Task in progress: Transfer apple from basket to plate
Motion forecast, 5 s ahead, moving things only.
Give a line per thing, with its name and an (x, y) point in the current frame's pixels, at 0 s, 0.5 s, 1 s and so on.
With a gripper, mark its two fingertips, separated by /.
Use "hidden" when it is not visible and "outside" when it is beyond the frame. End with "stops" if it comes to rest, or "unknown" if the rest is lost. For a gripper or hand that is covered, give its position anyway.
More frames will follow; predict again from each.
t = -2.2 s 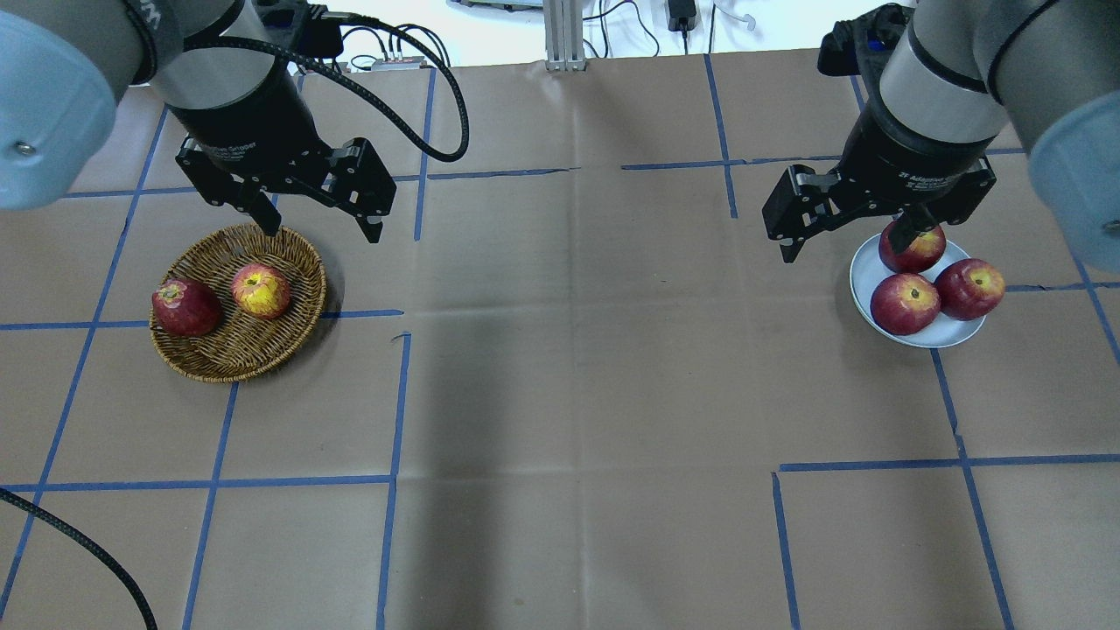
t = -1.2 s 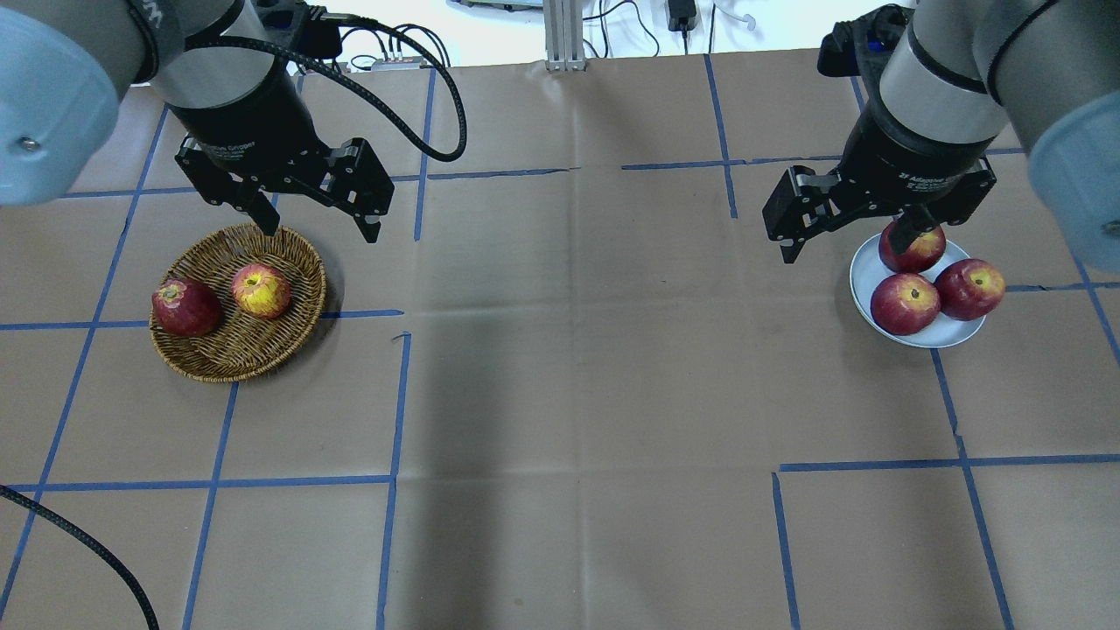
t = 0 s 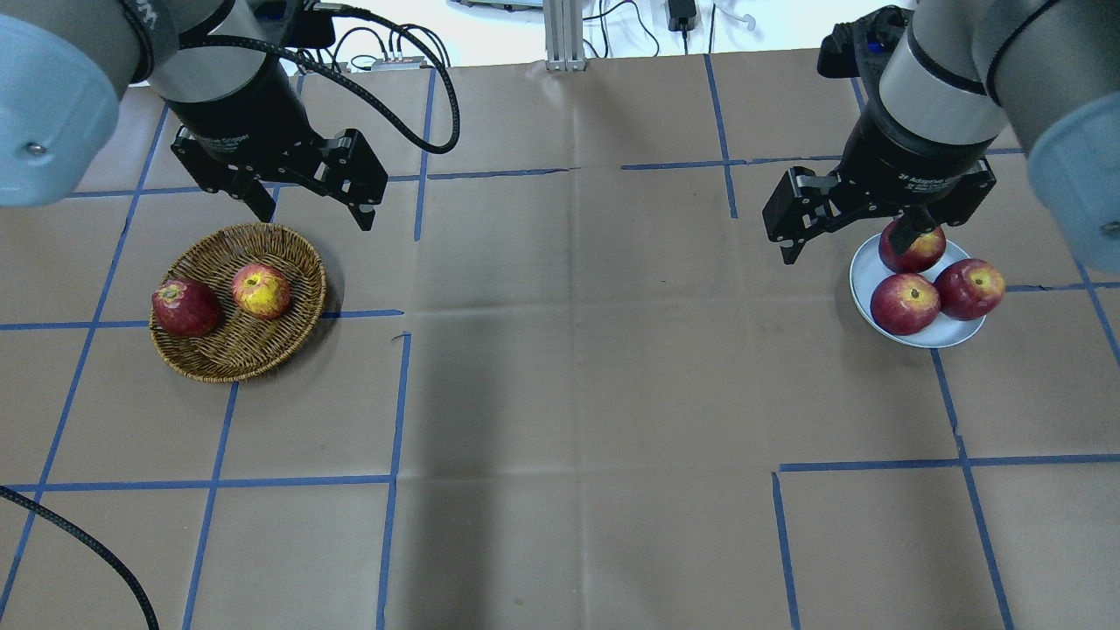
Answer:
red-yellow apple: (261, 290) (261, 290) (261, 290) (261, 290) (261, 290) (261, 290) (260, 290) (267, 279) (342, 272) (446, 270) (545, 268)
robot's left gripper: (273, 215)/(364, 222) (224, 243)/(300, 254) (206, 269)/(268, 282) (218, 269)/(273, 283) (239, 269)/(291, 283) (235, 273)/(286, 289) (238, 282)/(286, 298) (251, 280)/(283, 290) (311, 244)/(347, 251) (445, 247)/(484, 248) (525, 268)/(562, 267)

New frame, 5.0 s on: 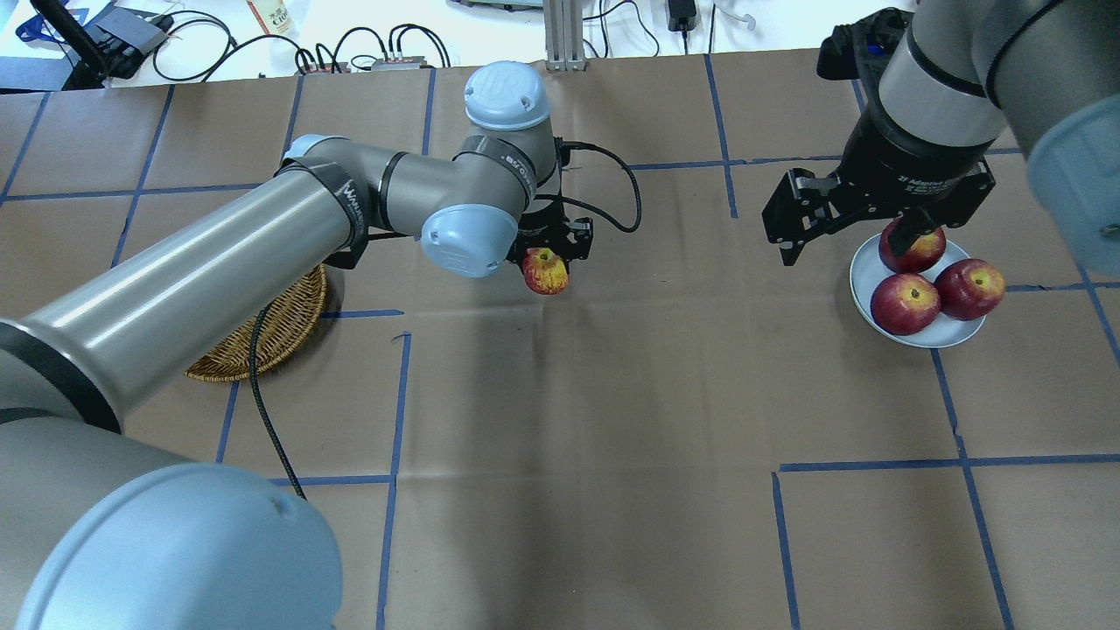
red-yellow apple: (544, 268) (562, 276) (572, 278) stops
robot's left gripper: (524, 267)/(561, 266) (544, 278)/(581, 276) (548, 280)/(587, 279) (527, 257)/(590, 255) (407, 212)/(481, 212) (305, 239)/(393, 239) (270, 259)/(365, 256) (245, 251)/(337, 248) stops
robot's right gripper: (789, 255)/(888, 248) (789, 255)/(888, 248) (789, 255)/(888, 248) (789, 254)/(888, 247) (787, 252)/(885, 245) (776, 233)/(872, 228) (675, 201)/(766, 197) (569, 213)/(648, 212) (532, 244)/(601, 242) (549, 260)/(611, 257) (552, 271)/(611, 269)

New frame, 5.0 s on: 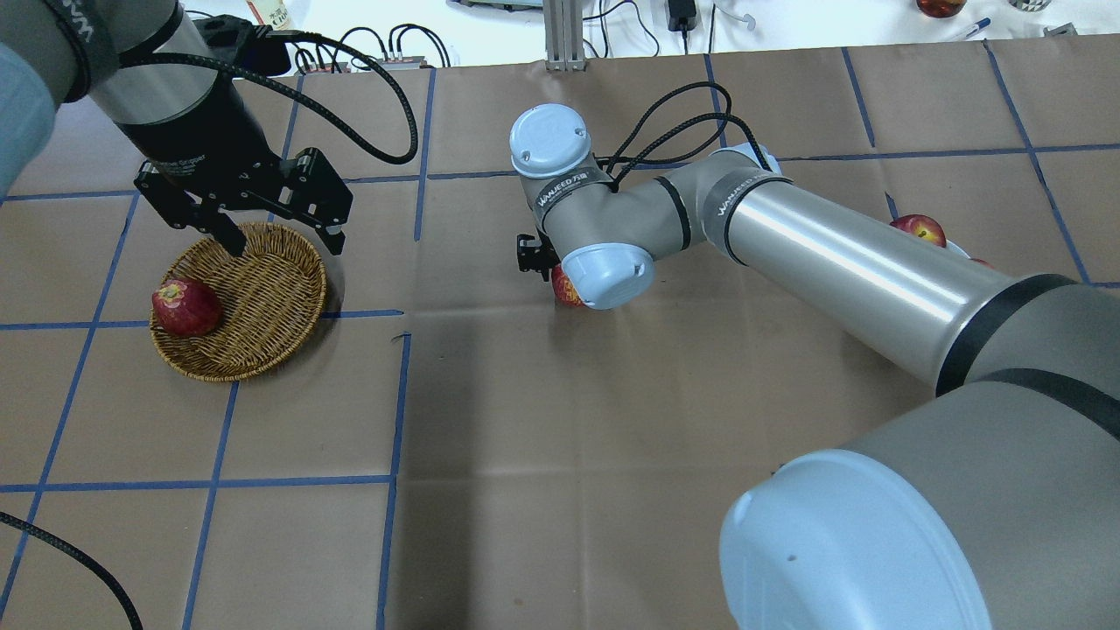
red-yellow apple: (574, 278) (582, 262) (593, 239) (657, 207) (844, 201) (930, 217) (945, 240) (960, 264) (951, 256) stops
robot's right gripper: (552, 271)/(611, 268) (558, 274)/(606, 271) (568, 247)/(605, 246) (635, 204)/(677, 200) (815, 201)/(859, 192) (955, 216)/(996, 204) (949, 254)/(987, 244) (932, 264)/(969, 255) (924, 257)/(961, 247) (909, 247)/(969, 230) (921, 224)/(987, 205)

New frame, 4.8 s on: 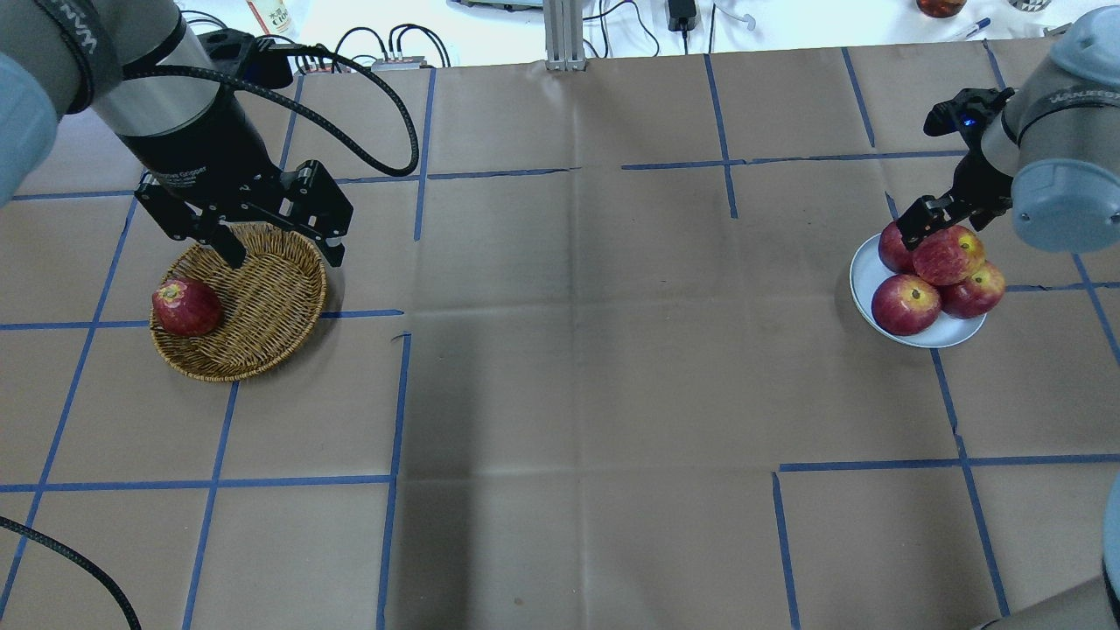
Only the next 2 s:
robot's right gripper: (912, 239)/(976, 220) (944, 186)/(1016, 164) (898, 163)/(984, 142) (800, 211)/(895, 196) (781, 237)/(876, 223)

